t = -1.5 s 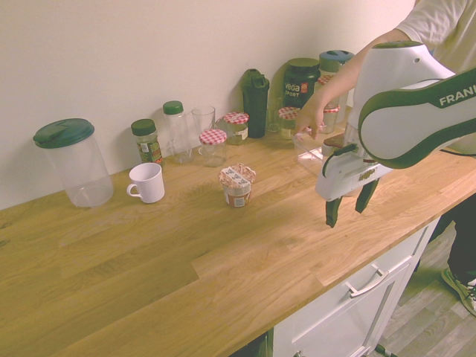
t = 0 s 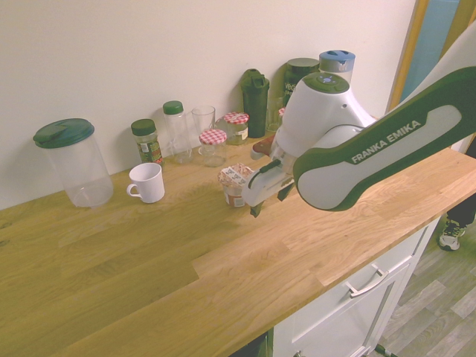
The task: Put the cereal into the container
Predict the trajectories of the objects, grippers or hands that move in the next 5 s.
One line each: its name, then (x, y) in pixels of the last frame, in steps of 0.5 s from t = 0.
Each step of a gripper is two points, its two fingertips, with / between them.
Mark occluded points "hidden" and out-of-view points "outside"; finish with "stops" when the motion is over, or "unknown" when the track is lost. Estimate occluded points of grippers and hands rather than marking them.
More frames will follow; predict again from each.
small cereal cup: (237, 186) (237, 186) (237, 186) (237, 186) (241, 175) (275, 139) (324, 116) (353, 123) (353, 147) (355, 155) (356, 155)
gripper: (283, 195)/(260, 210) (257, 184)/(234, 199) (252, 178)/(230, 193) (250, 179)/(229, 193) (248, 176)/(230, 186) (281, 143)/(263, 151) (344, 113)/(326, 118) (364, 127)/(347, 132) (362, 148)/(345, 152) (363, 155)/(347, 159) (363, 156)/(347, 161)

